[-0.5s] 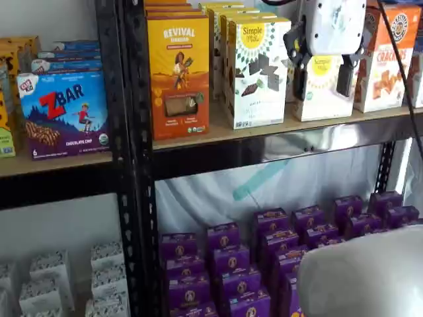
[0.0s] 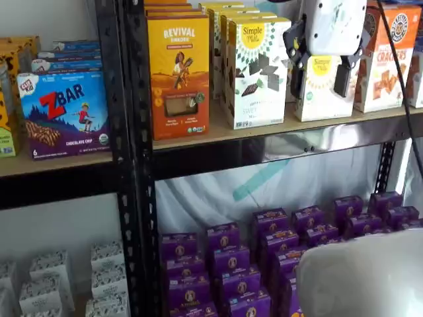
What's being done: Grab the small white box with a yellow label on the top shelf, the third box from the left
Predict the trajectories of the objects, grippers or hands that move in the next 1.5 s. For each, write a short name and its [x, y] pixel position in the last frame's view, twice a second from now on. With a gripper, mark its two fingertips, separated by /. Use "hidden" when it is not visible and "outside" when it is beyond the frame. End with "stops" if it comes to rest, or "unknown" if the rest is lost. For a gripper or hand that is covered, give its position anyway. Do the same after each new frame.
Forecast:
white gripper with black fingers: [297, 98]/[340, 96] [305, 94]/[345, 88] [305, 86]/[343, 80] [306, 79]/[344, 73]

